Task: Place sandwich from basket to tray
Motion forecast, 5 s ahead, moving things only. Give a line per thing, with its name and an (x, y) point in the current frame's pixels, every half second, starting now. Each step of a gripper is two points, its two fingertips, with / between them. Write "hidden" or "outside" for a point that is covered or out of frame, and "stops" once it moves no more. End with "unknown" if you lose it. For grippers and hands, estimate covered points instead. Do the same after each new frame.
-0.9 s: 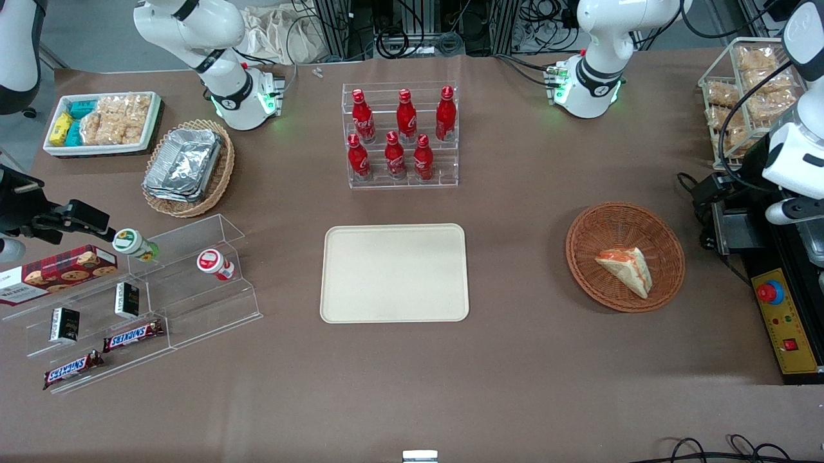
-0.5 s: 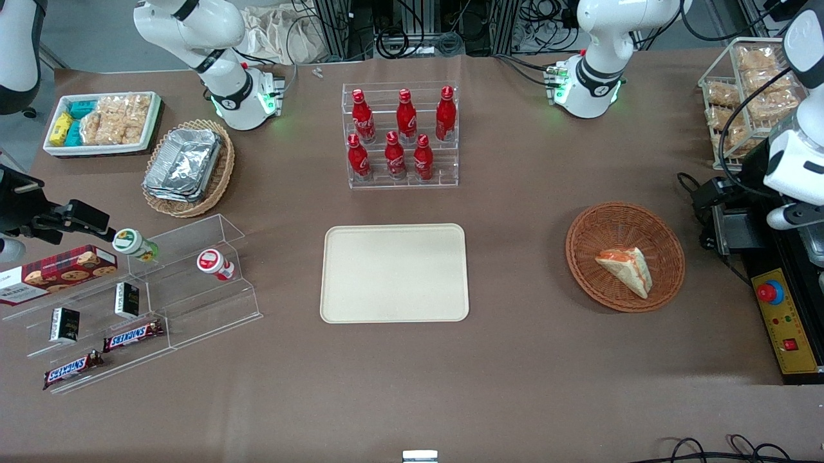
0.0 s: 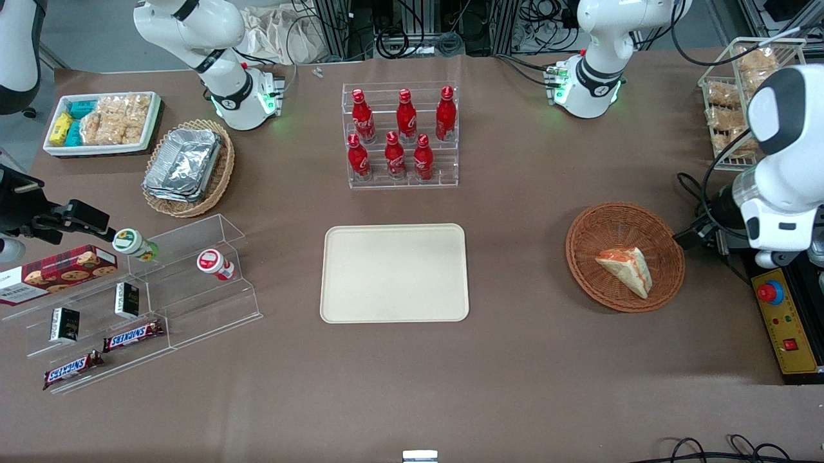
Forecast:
triangular sandwich: (627, 269) (627, 269) (627, 269) (627, 269) (629, 270) (634, 266) (640, 261) (603, 262) (564, 264) (527, 270) (491, 277)
gripper: (679, 241)/(708, 214) (647, 262)/(668, 234) (633, 267)/(653, 240) (622, 268)/(640, 242) (617, 261)/(630, 242) (626, 258)/(629, 254) (631, 247)/(633, 244) (616, 243)/(619, 240) (557, 244)/(561, 242) (518, 250)/(522, 249) (470, 246)/(474, 245)

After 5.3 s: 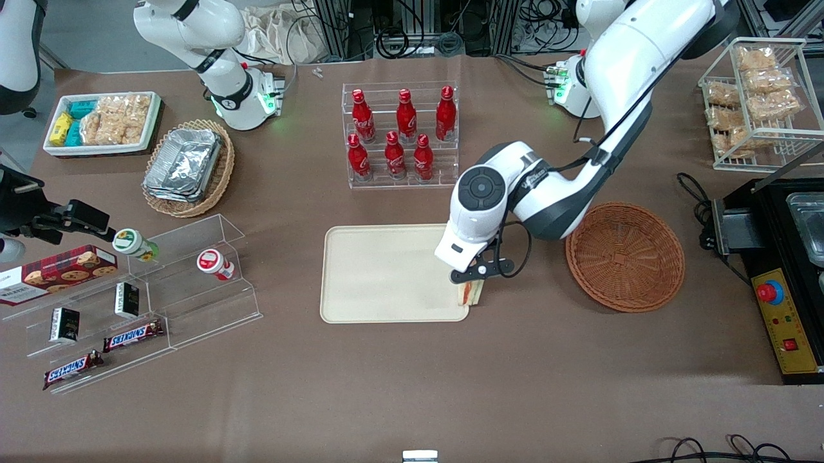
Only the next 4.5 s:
triangular sandwich: (470, 280) (458, 283) (451, 285) stops
gripper: (466, 257)/(470, 256) (451, 260)/(455, 259) (448, 264)/(451, 263) (438, 266)/(461, 261) (432, 268)/(466, 260) (436, 275)/(471, 263) (520, 286)/(560, 269) (604, 265)/(647, 248) (626, 239)/(667, 223) unknown

